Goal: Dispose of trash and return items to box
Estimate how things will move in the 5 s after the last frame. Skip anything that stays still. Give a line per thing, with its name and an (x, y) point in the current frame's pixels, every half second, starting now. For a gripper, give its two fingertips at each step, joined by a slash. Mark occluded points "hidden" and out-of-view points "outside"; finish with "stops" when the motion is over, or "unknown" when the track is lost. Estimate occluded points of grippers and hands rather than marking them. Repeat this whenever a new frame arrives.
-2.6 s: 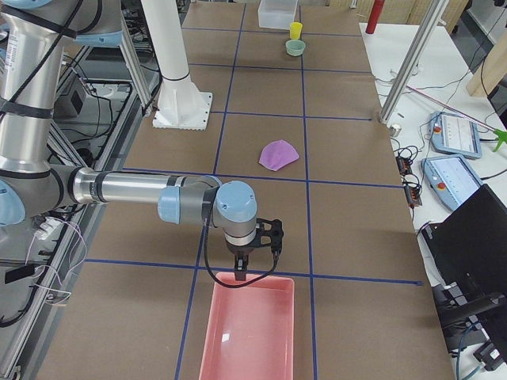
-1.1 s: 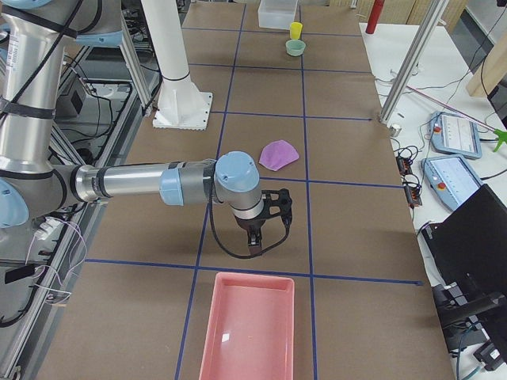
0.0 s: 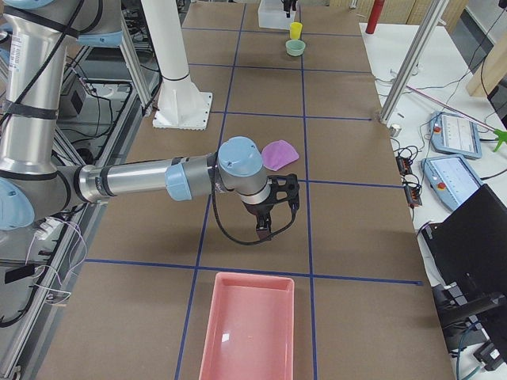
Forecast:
yellow cup: (295, 31) (295, 31) (295, 31) (297, 23) (299, 15) (298, 9) (292, 5) (287, 1) (282, 2) stops
right gripper: (288, 17)/(288, 15) (289, 25)/(291, 22) (291, 32)/(293, 28) (293, 24)/(295, 21) (296, 16)/(297, 13) (297, 11)/(299, 9) outside outside outside outside outside

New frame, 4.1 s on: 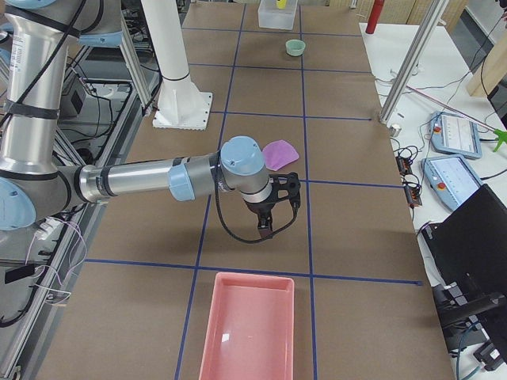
light green bowl: (295, 47) (295, 47) (295, 47) (295, 47) (295, 47) (295, 48) (294, 49) (293, 43) (292, 31) (291, 13) (286, 4)

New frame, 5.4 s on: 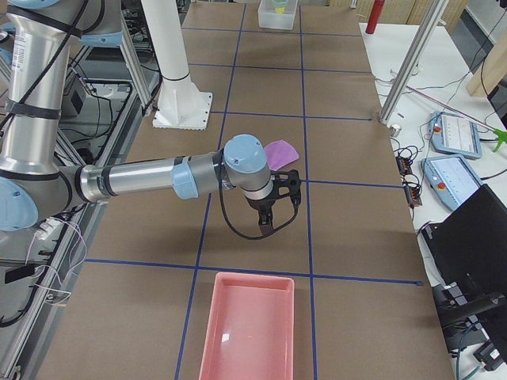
light green bowl: (280, 2) (281, 6) (282, 10) stops
left gripper: (268, 234)/(268, 229) (268, 234)/(268, 228) (268, 234)/(268, 228) (269, 232)/(269, 226) (271, 229)/(271, 224) (274, 214)/(274, 208) (277, 195)/(278, 190) (277, 177)/(280, 176) (277, 160)/(282, 161) (277, 147)/(282, 150) (277, 141)/(282, 142)

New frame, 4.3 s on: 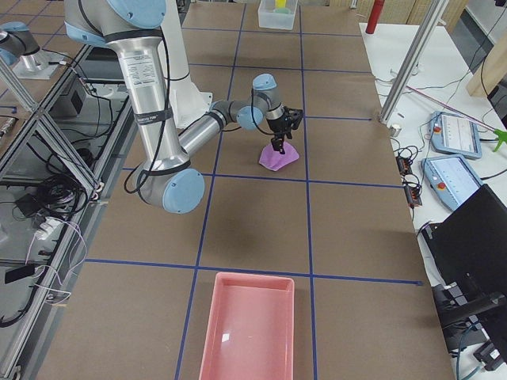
purple cloth: (278, 155) (279, 151) (281, 146) (284, 143) (296, 148) (286, 204) (276, 259) (256, 294) (245, 319) (251, 324) (251, 325)
left gripper: (276, 150)/(283, 154) (277, 144)/(282, 146) (278, 137)/(281, 139) (281, 132)/(283, 133) (297, 137)/(299, 137) (294, 195)/(296, 193) (291, 252)/(292, 250) (267, 297)/(267, 295) (253, 325)/(253, 322) (260, 320)/(259, 315) (273, 290)/(273, 284)

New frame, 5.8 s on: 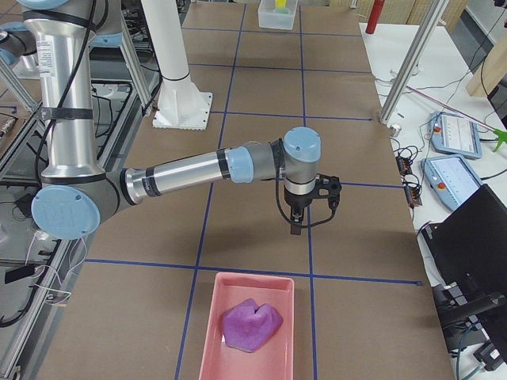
left gripper: (295, 234)/(296, 229) (292, 239)/(293, 233) (289, 243)/(289, 237) (286, 246)/(286, 241) (284, 245)/(284, 240) (281, 245)/(281, 239) (281, 243)/(281, 237) (282, 240)/(282, 235) (282, 238)/(282, 233) stops

